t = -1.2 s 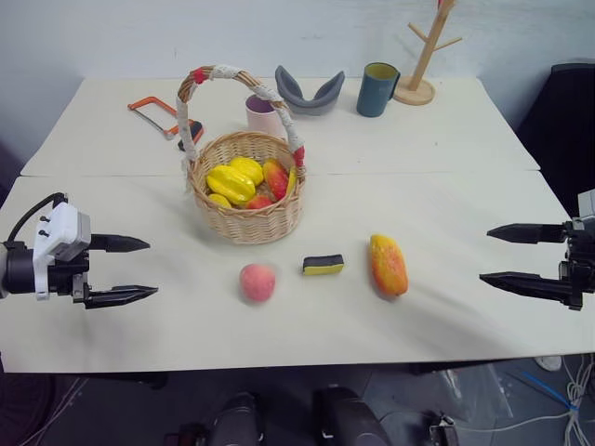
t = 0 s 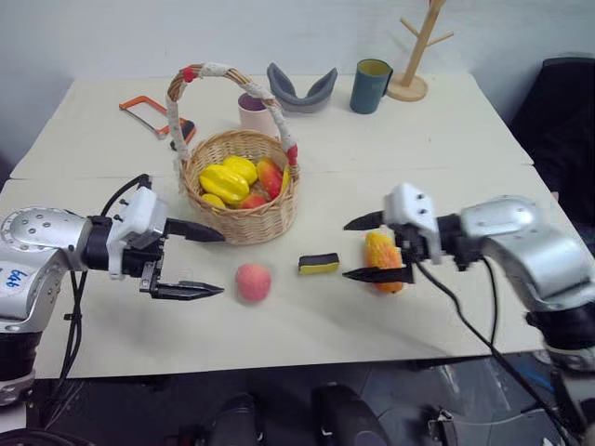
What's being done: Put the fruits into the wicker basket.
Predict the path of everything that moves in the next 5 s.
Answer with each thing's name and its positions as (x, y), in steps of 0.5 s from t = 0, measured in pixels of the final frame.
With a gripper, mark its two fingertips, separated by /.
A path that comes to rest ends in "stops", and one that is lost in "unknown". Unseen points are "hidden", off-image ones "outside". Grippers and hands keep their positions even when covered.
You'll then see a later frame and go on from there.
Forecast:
yellow and black sponge: (321, 264) (362, 244) (414, 218) (469, 235) (473, 266) (475, 284) (475, 284) (475, 284) hidden hidden hidden
pink peach: (257, 282) (259, 280) (261, 278) (262, 277) (262, 277) (261, 275) (258, 244) (254, 171) (258, 177) (267, 177) hidden
yellow-orange mango: (388, 265) (390, 264) (392, 264) (393, 264) (393, 264) (393, 264) (393, 264) (393, 264) (393, 264) (393, 264) (343, 231)
wicker basket with handle: (236, 165) (242, 164) (248, 162) stops
left gripper: (226, 239)/(225, 290) (249, 233)/(247, 284) (265, 228)/(264, 279) (269, 234)/(271, 282) (261, 247)/(268, 289) (257, 256)/(268, 291) (255, 228)/(273, 257) (249, 151)/(275, 177) (264, 175)/(279, 213) (287, 204)/(286, 256) (258, 204)/(262, 251)
right gripper: (342, 229)/(341, 274) (366, 213)/(363, 246) (411, 200)/(408, 221) (456, 217)/(450, 240) (430, 232)/(423, 277) (409, 241)/(402, 299) (405, 235)/(394, 291) (410, 222)/(392, 271) (411, 237)/(388, 269) (409, 256)/(382, 269) (355, 229)/(329, 242)

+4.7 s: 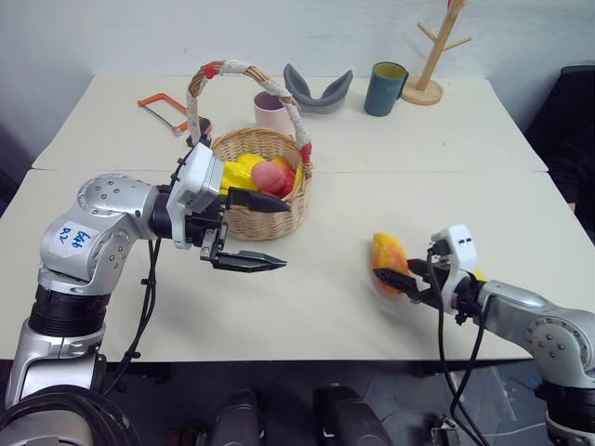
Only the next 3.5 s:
yellow and black sponge: (475, 284) hidden (466, 281) (459, 276) stops
pink peach: (269, 177) hidden hidden hidden (259, 180) (329, 181) (400, 182) (430, 186)
yellow-orange mango: (390, 264) (311, 210) (244, 168) (224, 184) (226, 193) (298, 189) (369, 186) (401, 186)
wicker basket with handle: (251, 161) (244, 162) (238, 163) (228, 164) (238, 164) (317, 164) (395, 164) (430, 167)
left gripper: (291, 209)/(287, 263) (236, 200)/(244, 244) (193, 192)/(214, 229) (203, 185)/(223, 223) (211, 179)/(230, 217) (233, 174)/(250, 213) (255, 168)/(269, 208) (266, 166)/(278, 206)
right gripper: (402, 261)/(373, 270) (325, 208)/(300, 223) (258, 162)/(233, 181) (289, 146)/(260, 162) (320, 143)/(287, 155) (393, 152)/(365, 162) (467, 161)/(444, 168) (499, 171)/(470, 179)

